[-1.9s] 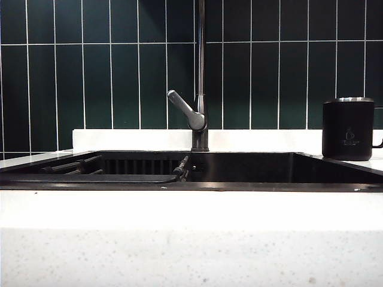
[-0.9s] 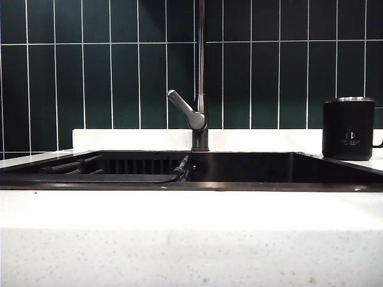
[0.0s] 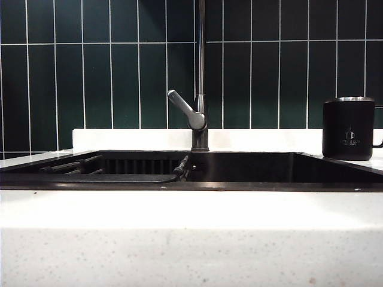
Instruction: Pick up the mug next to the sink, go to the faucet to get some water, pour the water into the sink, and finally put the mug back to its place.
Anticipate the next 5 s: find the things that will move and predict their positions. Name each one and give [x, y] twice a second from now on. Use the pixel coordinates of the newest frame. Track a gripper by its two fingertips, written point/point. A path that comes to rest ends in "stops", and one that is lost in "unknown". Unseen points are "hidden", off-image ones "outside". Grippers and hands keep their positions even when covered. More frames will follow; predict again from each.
black mug with steel rim: [349, 129] [349, 129] [349, 129] [349, 129] [349, 129] [349, 129] [349, 129] [347, 128] [347, 128] [344, 127] [337, 125]
robot's left gripper: outside outside [34, 35]/[42, 32] [83, 68]/[89, 66] [90, 82]/[96, 81] [90, 81]/[96, 81] [90, 82]/[96, 81] [90, 82]/[96, 82] [90, 88]/[96, 87] stops
robot's right gripper: outside outside outside outside [382, 118]/outside [377, 120]/outside [375, 120]/outside [373, 112]/outside [375, 112]/outside [379, 110]/[381, 110] [361, 122]/[381, 119]

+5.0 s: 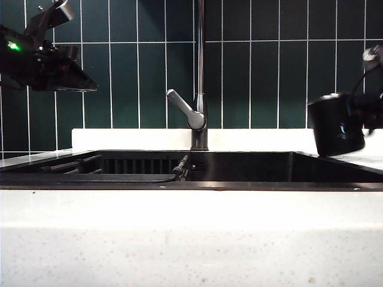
black mug with steel rim: [337, 125] [344, 128] [344, 128] [344, 128] [344, 128] [343, 128] [341, 126] [331, 96] [278, 77] [239, 51] [214, 34]
robot's left gripper: [92, 87]/[97, 87] [92, 87]/[97, 87] [92, 87]/[97, 87] [92, 87]/[97, 87] [92, 87]/[97, 87] [92, 90]/[97, 90] [98, 91]/[103, 90] [108, 68]/[112, 66] [125, 69]/[130, 66] [143, 91]/[148, 88] [166, 99]/[170, 97]
robot's right gripper: [362, 120]/[382, 118] [379, 125]/outside outside [376, 110]/outside [368, 129]/outside [363, 121]/[370, 121] [362, 118]/[363, 118] [359, 89]/[360, 90] [291, 78]/[292, 78] [241, 54]/[242, 54] [230, 39]/[230, 40]

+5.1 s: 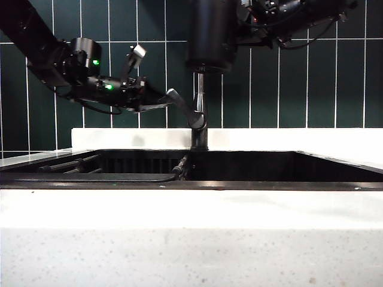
black mug with steel rim: [212, 34] [201, 26] [201, 28] [202, 31] [203, 34] [204, 37] [204, 39] [207, 46] [227, 51] [252, 55] [272, 60]
robot's left gripper: [170, 102]/[174, 100] [176, 89]/[180, 87] [183, 93]/[185, 90] [185, 96]/[187, 93] [182, 100]/[186, 98] [182, 103]/[186, 101] [180, 104]/[184, 103] [173, 92]/[179, 92] [160, 74]/[169, 70] [140, 50]/[150, 46] [105, 61]/[118, 58]
robot's right gripper: [227, 40]/[227, 41] [216, 30]/[217, 30] [218, 32]/[218, 32] [218, 36]/[219, 36] [219, 37]/[219, 37] [219, 39]/[219, 40] [219, 41]/[220, 41] [220, 48]/[221, 48] [241, 53]/[242, 53] [262, 30]/[263, 30] [277, 36]/[278, 36]

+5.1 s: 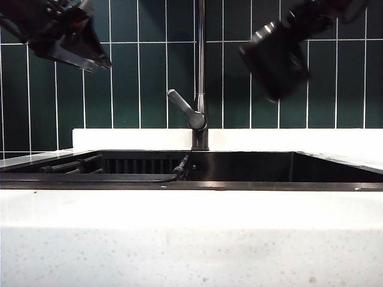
black mug with steel rim: [276, 62] [293, 76] [289, 70] [281, 56] [266, 48] [270, 47] [315, 52] [342, 70] [340, 106] [342, 125] [346, 127]
robot's left gripper: [99, 67]/[112, 64] [84, 39]/[99, 36] [81, 29]/[97, 24] [75, 15]/[90, 9] [71, 11]/[86, 4] [68, 5]/outside [64, 12]/[80, 5] [64, 12]/[80, 6] [63, 13]/[78, 7] [61, 19]/[77, 14] [60, 22]/[75, 17]
robot's right gripper: [283, 43]/[283, 43] [287, 52]/[287, 52] [274, 44]/[274, 43] [255, 28]/[255, 28] [240, 18]/[240, 17] [256, 16]/[256, 15] [335, 22]/[336, 21] [370, 62]/[371, 62] [369, 92]/[370, 92] [368, 112]/[370, 112] [370, 113]/[381, 113]

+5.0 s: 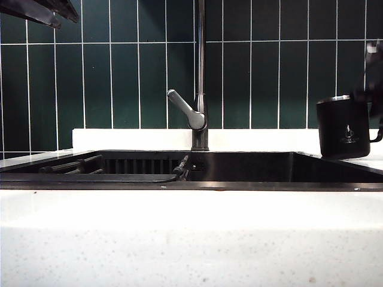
black mug with steel rim: [345, 127] [355, 129] stops
robot's left gripper: [60, 22]/[76, 17] [55, 13]/[69, 7] [13, 2]/outside outside outside outside outside outside outside outside outside
robot's right gripper: [370, 116]/[380, 115] [380, 94]/outside outside outside outside outside outside outside outside outside outside

